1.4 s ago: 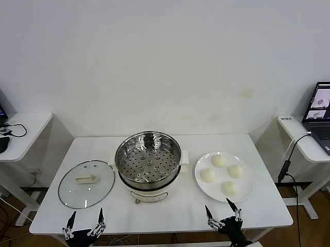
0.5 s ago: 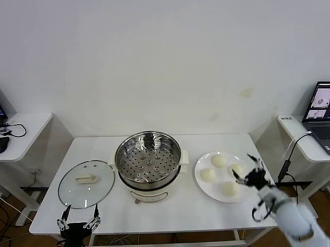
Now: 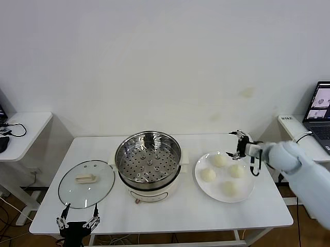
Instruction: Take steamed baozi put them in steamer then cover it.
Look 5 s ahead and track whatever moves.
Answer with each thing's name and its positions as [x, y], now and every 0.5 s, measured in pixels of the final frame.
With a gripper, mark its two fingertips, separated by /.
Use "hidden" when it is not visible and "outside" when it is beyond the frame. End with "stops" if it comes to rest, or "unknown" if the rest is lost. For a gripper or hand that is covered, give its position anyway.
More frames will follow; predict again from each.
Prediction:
white baozi: [219, 161] [219, 161] [219, 161] [219, 161] [218, 160] [219, 158] [207, 145] [191, 129] [165, 129] [149, 140] [147, 145]
robot's left gripper: [70, 205]/[96, 204] [67, 204]/[93, 204] [63, 207]/[90, 206] [63, 206]/[90, 206] [62, 207]/[88, 206] [62, 205]/[89, 205] [67, 201]/[93, 201] [67, 198]/[93, 198] [61, 198]/[88, 198] stops
robot's right gripper: [228, 136]/[227, 155] [227, 148]/[231, 165] [222, 152]/[227, 167] [218, 153]/[222, 168] [218, 154]/[222, 166] [221, 152]/[223, 162] [218, 132]/[222, 144] [189, 117]/[194, 129] [153, 126]/[162, 137] [143, 138]/[153, 146] [142, 141]/[154, 148]

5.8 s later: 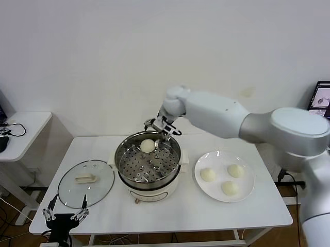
white baozi: [208, 175] [208, 175] [208, 175] [208, 175] [208, 175] [208, 175] [208, 173] [207, 156] [195, 134] [157, 143] [137, 155]
robot's left gripper: [57, 195]/[85, 195] [55, 188]/[83, 189] [55, 188]/[83, 190] [52, 190]/[80, 191] [52, 191]/[80, 191] [52, 191]/[80, 191] [52, 190]/[80, 191] [54, 186]/[82, 187] [56, 183]/[84, 184] [50, 181]/[79, 182] [49, 180]/[78, 181]
robot's right gripper: [151, 126]/[165, 139] [189, 122]/[197, 140] [212, 145]/[218, 163] [211, 159]/[217, 177] [208, 167]/[213, 183] [209, 170]/[212, 183] [210, 169]/[213, 180] [212, 146]/[215, 158] [189, 127]/[192, 140] [152, 139]/[155, 152] [137, 152]/[139, 164]

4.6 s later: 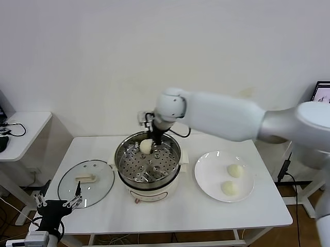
white baozi: [147, 147] [134, 158] [133, 158] stops
robot's left gripper: [50, 181]/[79, 182] [49, 180]/[78, 181] [49, 179]/[78, 180] [50, 178]/[79, 179] [54, 176]/[83, 177] [59, 175]/[86, 177] [58, 178]/[85, 181] [58, 181]/[85, 182] stops
robot's right gripper: [146, 144]/[149, 156] [136, 153]/[137, 165] [135, 152]/[135, 164] [135, 145]/[136, 163] [162, 132]/[168, 150] [209, 139]/[217, 157] [232, 162]/[239, 180] [234, 179]/[241, 197] [227, 179]/[233, 196] [226, 180]/[231, 195] [227, 179]/[232, 192]

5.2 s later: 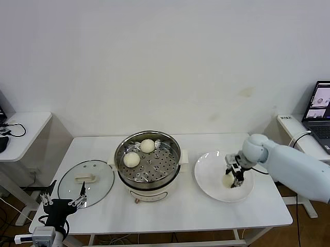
white baozi: [229, 180] [222, 154] [192, 137] [163, 142] [148, 160] [144, 170] stops
robot's left gripper: [56, 181]/[84, 182] [56, 178]/[84, 180] [53, 178]/[81, 179] [48, 177]/[77, 178] [45, 177]/[74, 178] [46, 178]/[75, 178] [45, 177]/[75, 177] [45, 174]/[74, 175] [49, 173]/[77, 175] [46, 176]/[74, 178] [45, 177]/[73, 179]
robot's right gripper: [227, 173]/[231, 186] [219, 146]/[223, 158] [190, 124]/[195, 137] [155, 137]/[162, 150] [141, 161]/[152, 171] [139, 168]/[152, 177] [138, 156]/[155, 168] [166, 135]/[179, 151] [213, 137]/[220, 155] [229, 153]/[234, 170] [234, 160]/[238, 176]

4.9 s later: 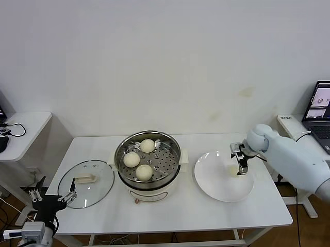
white baozi: [236, 171] [237, 170] [237, 168] [234, 157] [212, 136] [180, 136] [162, 148] [160, 154] stops
robot's left gripper: [45, 177]/[74, 179] [46, 177]/[74, 178] [46, 177]/[74, 178] [49, 175]/[77, 176] [50, 172]/[78, 174] [47, 173]/[76, 175] [47, 174]/[76, 175] [48, 173]/[76, 174] [47, 174]/[75, 175] [47, 172]/[75, 173] [46, 170]/[75, 172]
robot's right gripper: [233, 159]/[238, 175] [236, 162]/[239, 177] [238, 164]/[241, 176] [236, 154]/[238, 165] [212, 128]/[216, 140] [179, 129]/[182, 142] [163, 143]/[165, 156] [162, 148]/[163, 161] [163, 147]/[164, 162] [165, 137]/[166, 155] [170, 127]/[164, 146]

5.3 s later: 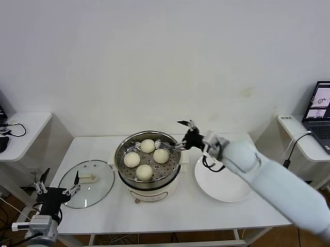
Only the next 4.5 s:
robot's left gripper: [49, 169]/[77, 171] [51, 166]/[76, 174] [73, 166]/[82, 179] [79, 168]/[82, 181] [79, 167]/[80, 180] [81, 163]/[82, 176] [81, 161]/[82, 175] [81, 159]/[83, 172] [82, 163]/[84, 171] [82, 168]/[82, 170]
robot's right gripper: [178, 122]/[167, 140] [226, 129]/[206, 138] [267, 164]/[243, 166] [281, 180]/[256, 179] [282, 184]/[257, 183] [281, 187]/[256, 186] [282, 189]/[257, 188] [282, 190]/[256, 189] [279, 190]/[254, 189] [277, 190]/[253, 189]

